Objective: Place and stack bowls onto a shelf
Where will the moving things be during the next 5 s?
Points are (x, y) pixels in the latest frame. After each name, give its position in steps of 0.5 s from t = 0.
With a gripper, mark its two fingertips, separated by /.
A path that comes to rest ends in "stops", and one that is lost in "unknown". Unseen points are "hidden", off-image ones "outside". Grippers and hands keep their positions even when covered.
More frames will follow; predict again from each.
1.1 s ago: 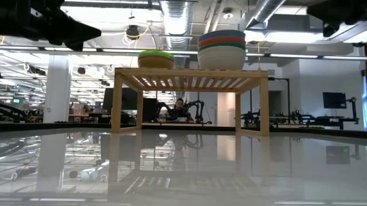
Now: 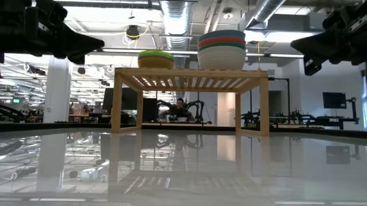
robot's left gripper: (103, 42)/(102, 41) (100, 45)/(100, 44) (89, 57)/(89, 56) (92, 66)/(92, 66) (92, 78)/(91, 78) (92, 69)/(91, 69) (91, 54)/(91, 53) stops
robot's right gripper: (292, 42)/(292, 43) (293, 40)/(293, 40) (290, 52)/(290, 52) stops

